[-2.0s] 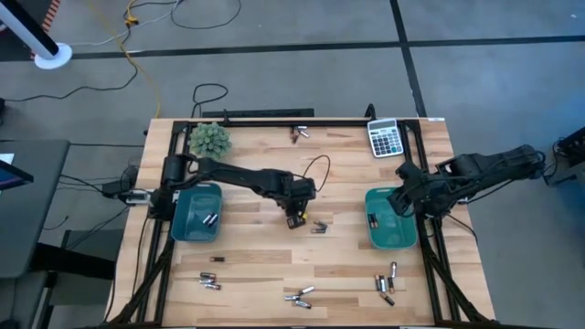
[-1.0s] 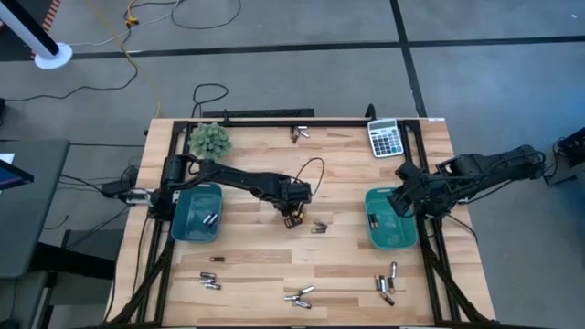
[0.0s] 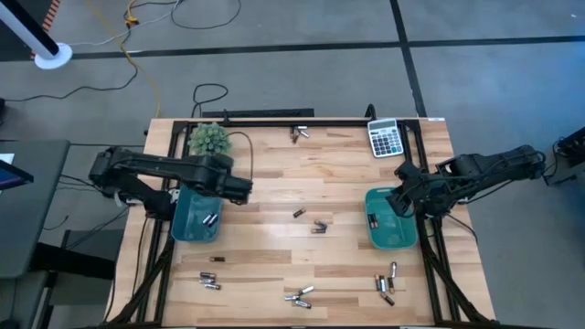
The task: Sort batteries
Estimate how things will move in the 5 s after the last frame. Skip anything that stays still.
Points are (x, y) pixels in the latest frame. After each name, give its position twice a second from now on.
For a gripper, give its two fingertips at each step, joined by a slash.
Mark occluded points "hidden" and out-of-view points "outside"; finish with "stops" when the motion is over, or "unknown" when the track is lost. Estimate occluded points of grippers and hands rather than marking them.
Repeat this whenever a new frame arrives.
robot's left gripper: (220, 184)/(222, 185) (217, 215)/(219, 216) (209, 215)/(212, 215) (203, 211)/(212, 214) (200, 187)/(209, 192) (212, 175)/(219, 183) (215, 177)/(221, 184) (213, 174)/(221, 181) (211, 168)/(219, 174) stops
robot's right gripper: (386, 198)/(391, 193) (384, 199)/(390, 193) (384, 198)/(390, 194) (382, 197)/(389, 194) (373, 194)/(380, 191) (328, 154)/(333, 150) (298, 140)/(306, 136) (301, 133)/(307, 130) (303, 138)/(309, 134) (305, 137)/(306, 137) (319, 141)/(319, 140)

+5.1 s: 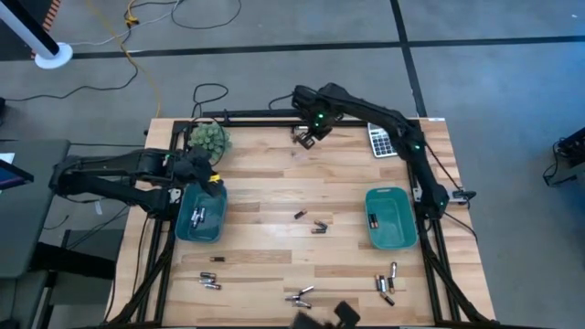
robot's right gripper: (318, 139)/(319, 139) (311, 151)/(311, 151) (308, 162)/(310, 160) (303, 144)/(305, 142) (297, 117)/(299, 115) (290, 129)/(300, 124) (290, 126)/(301, 121) (292, 138)/(303, 134) (296, 140)/(306, 138) (301, 137)/(308, 135) (291, 134)/(302, 132)

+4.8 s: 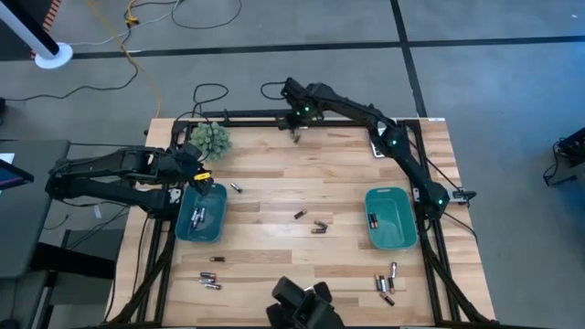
black and copper battery: (296, 138) (296, 138) hidden hidden hidden hidden (314, 145) (319, 150) (327, 157) (336, 162) (342, 167)
robot's right gripper: (288, 129)/(297, 127) (293, 137)/(305, 134) (306, 140)/(316, 137) (296, 134)/(304, 130) (285, 143)/(292, 138) (301, 147)/(309, 144) (309, 134)/(316, 128) (312, 140)/(318, 134) (320, 140)/(320, 139) (327, 131)/(327, 131) (345, 135)/(346, 135)

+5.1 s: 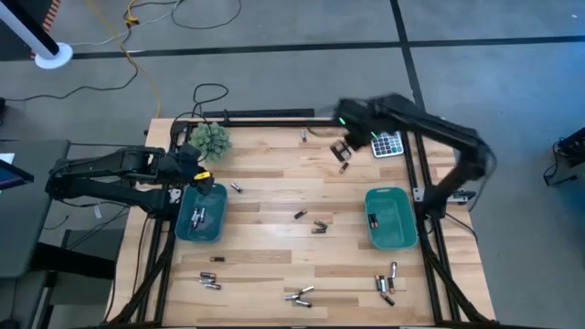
black and copper battery: (344, 168) (349, 172) (352, 174) (356, 176) stops
robot's right gripper: (351, 144)/(352, 144) (381, 192)/(381, 192) (382, 225)/(382, 225) (382, 227)/(385, 227) (380, 224)/(389, 223) (371, 191)/(379, 190) (323, 142)/(330, 141) (290, 124)/(301, 120) (296, 134)/(307, 131) (302, 137)/(313, 135) (310, 140)/(312, 139)

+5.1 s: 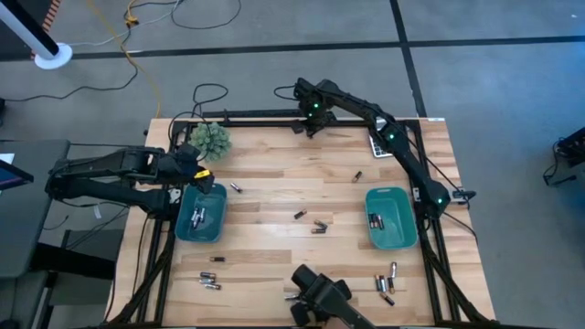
silver battery: hidden hidden hidden (257, 167) (220, 198) (209, 210) (211, 213) (214, 215) (218, 215) (221, 215) (223, 216)
robot's left gripper: (205, 168)/(213, 173) (205, 168)/(213, 173) (205, 168)/(213, 173) (205, 168)/(213, 173) (205, 168)/(213, 173) (205, 168)/(213, 173) (205, 168)/(213, 173) (205, 168)/(213, 173) (203, 168)/(211, 173) (206, 172)/(212, 179) (220, 171)/(225, 180)
robot's right gripper: (311, 140)/(312, 140) (317, 132)/(318, 132) (316, 123)/(317, 122) (269, 160)/(270, 158) (219, 203)/(219, 201) (211, 215)/(211, 214) (217, 214)/(217, 213) (220, 213)/(221, 211) (219, 215)/(220, 208) (241, 200)/(242, 191) (300, 203)/(301, 196)

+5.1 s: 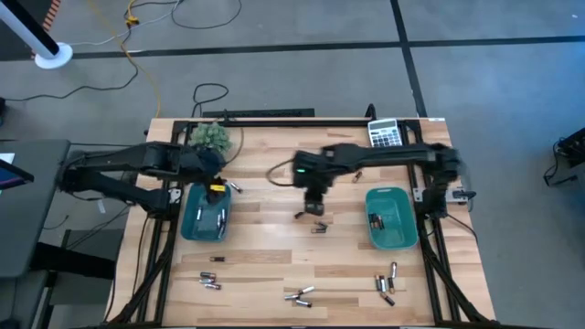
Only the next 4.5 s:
robot's left gripper: (223, 170)/(228, 180) (250, 155)/(253, 165) (255, 167)/(256, 176) (244, 174)/(244, 183) (240, 181)/(238, 190) (237, 185)/(235, 193) (242, 185)/(241, 187) (256, 179)/(255, 180) (253, 155)/(254, 157) (218, 189)/(220, 189)
robot's right gripper: (305, 203)/(306, 196) (341, 192)/(342, 185) (381, 192)/(384, 186) (378, 184)/(383, 179) (373, 182)/(378, 177) (370, 183)/(375, 178) stops

